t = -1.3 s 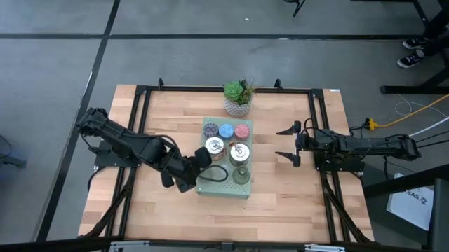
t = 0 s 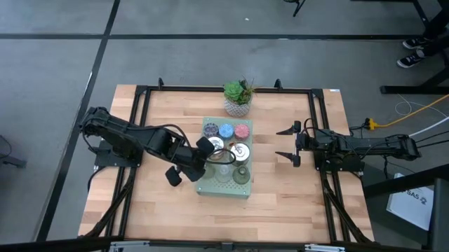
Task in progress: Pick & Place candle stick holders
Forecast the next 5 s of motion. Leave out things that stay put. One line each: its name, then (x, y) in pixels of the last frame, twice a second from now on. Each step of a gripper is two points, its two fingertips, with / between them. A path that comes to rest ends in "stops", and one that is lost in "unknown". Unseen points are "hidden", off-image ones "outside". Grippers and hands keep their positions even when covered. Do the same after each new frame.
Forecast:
robot's left gripper: (203, 167)/(201, 168) (204, 166)/(201, 169) (209, 167)/(205, 172) (205, 167)/(201, 172) (193, 167)/(191, 171) (181, 153)/(181, 155) (174, 142)/(174, 143) (174, 141)/(174, 141) (177, 144)/(177, 145) stops

